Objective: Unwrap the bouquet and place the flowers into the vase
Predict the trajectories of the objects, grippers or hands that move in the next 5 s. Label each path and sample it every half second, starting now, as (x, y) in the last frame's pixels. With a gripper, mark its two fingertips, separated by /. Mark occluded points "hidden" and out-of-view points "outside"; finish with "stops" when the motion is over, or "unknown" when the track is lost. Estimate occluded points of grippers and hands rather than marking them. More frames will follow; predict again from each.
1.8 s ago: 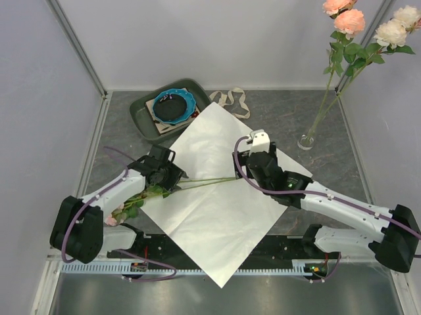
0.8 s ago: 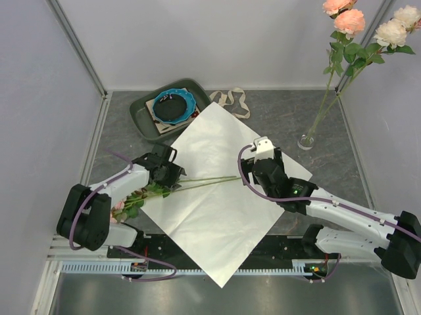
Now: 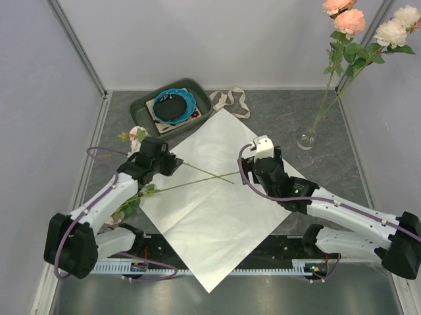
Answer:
pale pink rose stem: (172, 157) (161, 128) (191, 122) (198, 128) (204, 133) (245, 110) (297, 78) (323, 62) (326, 63) (328, 66) (332, 67)
robot's left gripper: (181, 161)/(181, 161) (179, 136)/(179, 136) (202, 137)/(202, 137) (210, 155)/(210, 155) (210, 158)/(210, 158) (209, 158)/(209, 161) (202, 160)/(204, 164) (199, 160)/(202, 165) stops
robot's right gripper: (244, 167)/(266, 160) (236, 165)/(258, 156) (222, 153)/(238, 146) (205, 146)/(213, 139) (203, 148)/(203, 148) (221, 128)/(221, 128) (306, 57)/(306, 57) (323, 52)/(323, 52) (329, 54)/(329, 54) (325, 64)/(325, 64) (329, 61)/(329, 61)

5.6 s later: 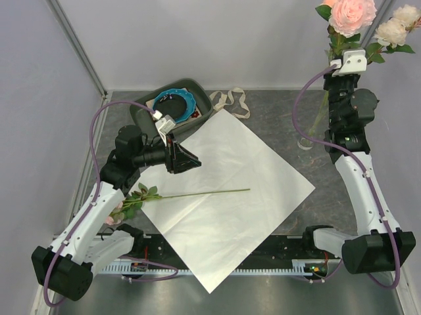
pale pink rose stem: (341, 64) (335, 66) (332, 69) (330, 72) (329, 76) (328, 80) (326, 83) (324, 87) (323, 89) stops
robot's right gripper: (338, 54)/(338, 54) (331, 63)/(331, 63) (327, 68)/(327, 68) (327, 72)/(327, 72) (325, 78)/(325, 78) (326, 85)/(326, 85) (323, 91)/(323, 91) (322, 95)/(322, 95) (320, 101)/(321, 101) (313, 103)/(325, 102) (308, 108)/(334, 110)

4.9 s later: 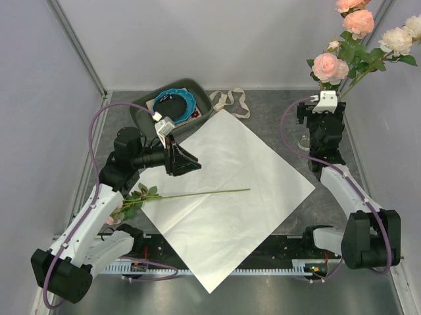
pink two-bloom rose stem: (168, 202) (168, 202) (168, 202) (168, 202) (167, 202) (169, 197) (195, 155) (267, 79) (332, 55) (359, 49) (363, 54)
robot's left gripper: (198, 160)/(201, 165) (198, 160)/(201, 165) (180, 175)/(185, 172) (120, 161)/(127, 158) (107, 168)/(116, 164) (107, 168)/(117, 164) (112, 166)/(122, 162) (153, 153)/(164, 151) (179, 153)/(187, 154) (179, 151)/(187, 154) (177, 150)/(185, 152)
robot's right gripper: (305, 105)/(331, 105) (304, 130)/(328, 137) (238, 177)/(256, 168) (174, 182)/(181, 167) (162, 207)/(164, 193) (157, 197)/(157, 196) (175, 145)/(175, 145) (276, 80)/(276, 80) (345, 50)/(345, 50) (377, 30)/(377, 30) (380, 15)/(380, 15)

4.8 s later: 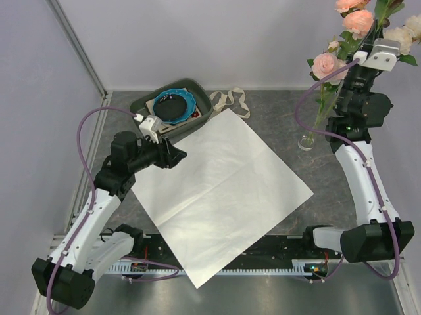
pink two-bloom rose stem: (365, 53) (361, 56) (357, 58) (353, 59) (351, 62) (348, 65) (345, 69) (345, 71) (345, 73) stops
robot's right gripper: (381, 20)/(381, 20) (375, 16)/(375, 16) (369, 23)/(369, 23) (362, 35)/(362, 35) (358, 49)/(358, 49) (351, 63)/(351, 63) (346, 71)/(346, 71) (342, 77)/(342, 77) (338, 79)/(344, 80) (332, 83)/(349, 85) (325, 97)/(351, 105)

